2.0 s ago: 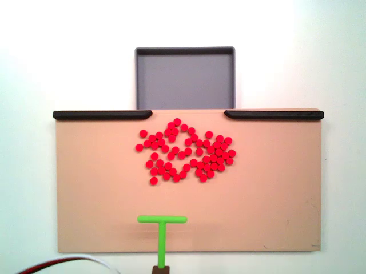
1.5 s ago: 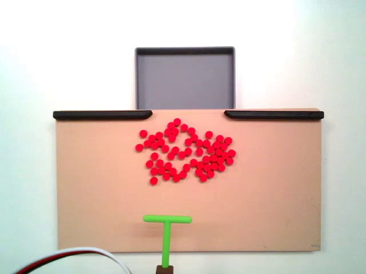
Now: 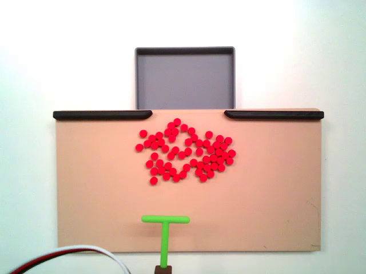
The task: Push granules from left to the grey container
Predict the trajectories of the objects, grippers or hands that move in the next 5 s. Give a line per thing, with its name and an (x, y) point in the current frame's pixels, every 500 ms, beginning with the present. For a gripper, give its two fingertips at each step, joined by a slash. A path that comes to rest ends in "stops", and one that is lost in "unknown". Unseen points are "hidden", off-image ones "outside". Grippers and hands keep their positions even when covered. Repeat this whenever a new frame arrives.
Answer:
green T-shaped pusher: (165, 244) (153, 249) (126, 243) (93, 223) (80, 176) (80, 159) (89, 159) (97, 156) (105, 153) (113, 150) (120, 147)
robot gripper: outside outside outside (59, 228)/(69, 250) (46, 172)/(50, 195) (47, 152)/(49, 174) (57, 150)/(58, 172) (65, 147)/(67, 169) (74, 144)/(75, 165) (82, 142)/(84, 162) (91, 140)/(93, 160)

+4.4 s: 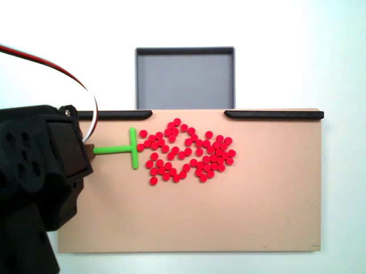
green T-shaped pusher: (111, 150) (119, 147) (127, 144) (135, 141) (141, 137) (146, 133) (153, 128) (160, 121) (161, 115) (156, 111) (153, 128)
red granules: (186, 154) (187, 153) (188, 152) (190, 151) (191, 151) (192, 150) (194, 149) (195, 148) stops
robot gripper: (81, 142)/(82, 163) (89, 140)/(91, 160) (98, 138)/(100, 158) (107, 136)/(110, 155) (113, 134)/(118, 153) (119, 131)/(125, 150) (127, 129)/(134, 146) (136, 125)/(145, 141) (139, 122)/(152, 137) (136, 125)/(153, 136) (136, 151)/(159, 157)

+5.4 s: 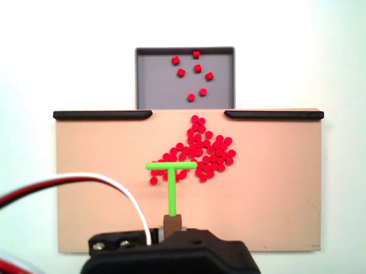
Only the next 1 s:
green T-shaped pusher: (172, 194) (188, 199) (195, 200)
robot gripper: (161, 228)/(184, 228) (177, 232)/(200, 232) (183, 233)/(206, 233)

